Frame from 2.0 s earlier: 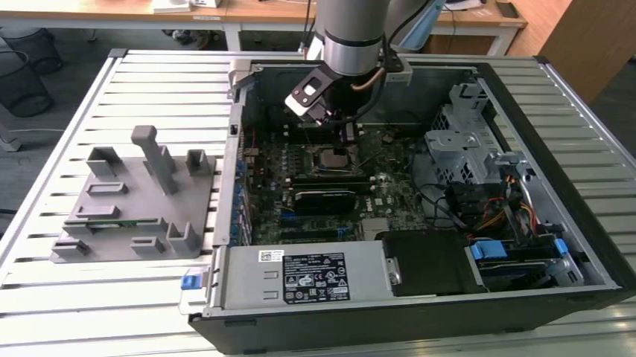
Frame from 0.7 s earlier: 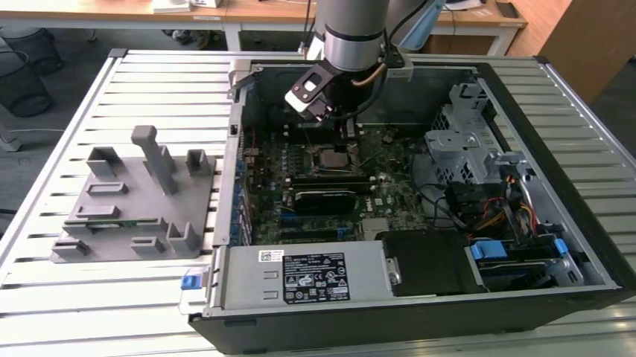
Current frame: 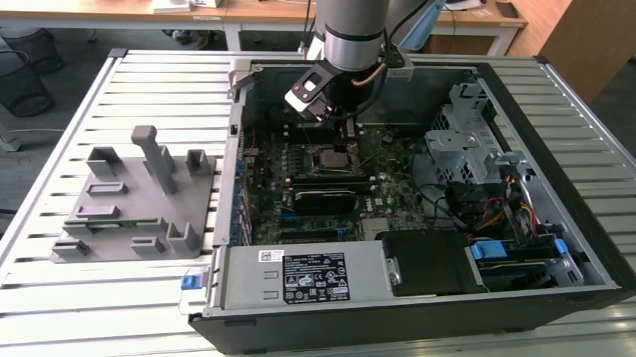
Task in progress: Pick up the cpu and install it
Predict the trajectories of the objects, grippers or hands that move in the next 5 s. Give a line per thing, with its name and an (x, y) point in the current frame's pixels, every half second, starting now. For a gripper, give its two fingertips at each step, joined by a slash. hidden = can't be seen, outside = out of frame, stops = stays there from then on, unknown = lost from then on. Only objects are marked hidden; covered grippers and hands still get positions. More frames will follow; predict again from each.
gripper: (339, 154)/(339, 153) (340, 154)/(340, 153) (345, 153)/(345, 153) (348, 153)/(348, 152) (349, 146)/(349, 146) (351, 143)/(350, 143) (359, 143)/(359, 143) (360, 139)/(360, 139) (362, 136)/(362, 136) (366, 136)/(366, 136) (371, 137)/(371, 137)

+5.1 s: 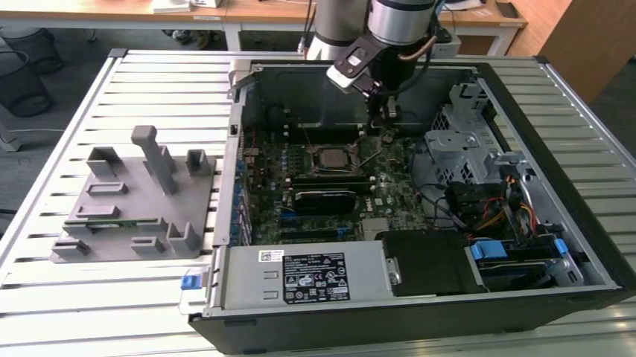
gripper: (371, 137)/(371, 137) (374, 138)/(374, 138) (382, 138)/(382, 138) (387, 138)/(387, 138) (389, 138)/(389, 138) (388, 141)/(388, 141) (386, 143)/(386, 143) (380, 143)/(380, 143) (376, 143)/(376, 143) (373, 143)/(373, 143) (370, 143)/(370, 143)

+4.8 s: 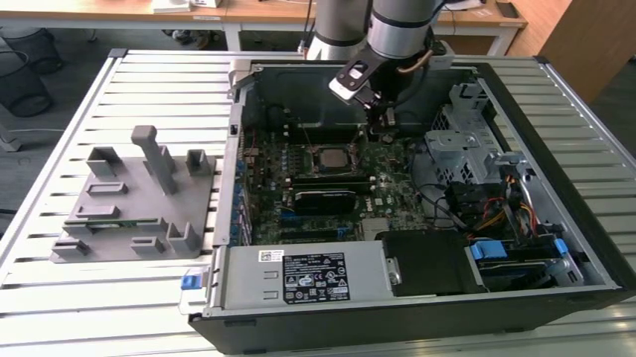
metal CPU socket load plate: (358, 146) (356, 145) (355, 145) (354, 145) (354, 145) (353, 145) (341, 152) (334, 157) stops
gripper: (371, 143)/(371, 143) (368, 143)/(368, 143) (367, 143)/(367, 143) (366, 143)/(366, 143) (365, 143)/(365, 143) (363, 143)/(363, 143) (362, 143)/(362, 143) (359, 143)/(359, 143) (349, 144)/(349, 144) (341, 145)/(341, 145) (333, 146)/(333, 146)

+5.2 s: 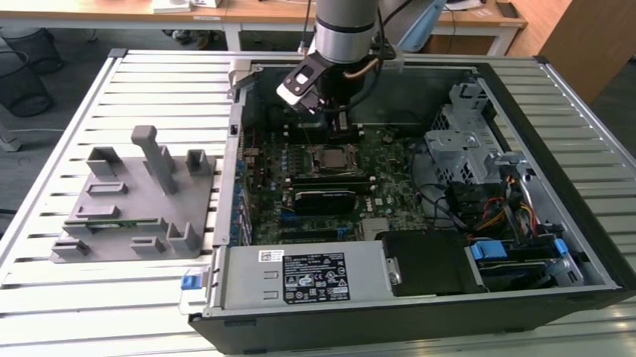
gripper: (332, 147)/(332, 146) (331, 150)/(331, 149) (327, 153)/(327, 153) (323, 156)/(323, 156) (322, 158)/(322, 158) (321, 160)/(321, 160) (321, 162)/(321, 161) (323, 162)/(323, 162) (325, 161)/(325, 161) (325, 155)/(325, 155) (329, 155)/(329, 155)

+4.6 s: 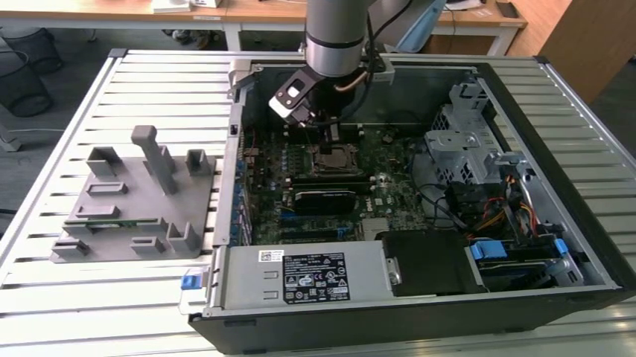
gripper: (325, 155)/(325, 155) (330, 155)/(330, 155) (333, 155)/(333, 155) (335, 155)/(335, 155) (336, 155)/(335, 155) (336, 153)/(336, 153) (337, 146)/(337, 146) (338, 138)/(338, 138) stops

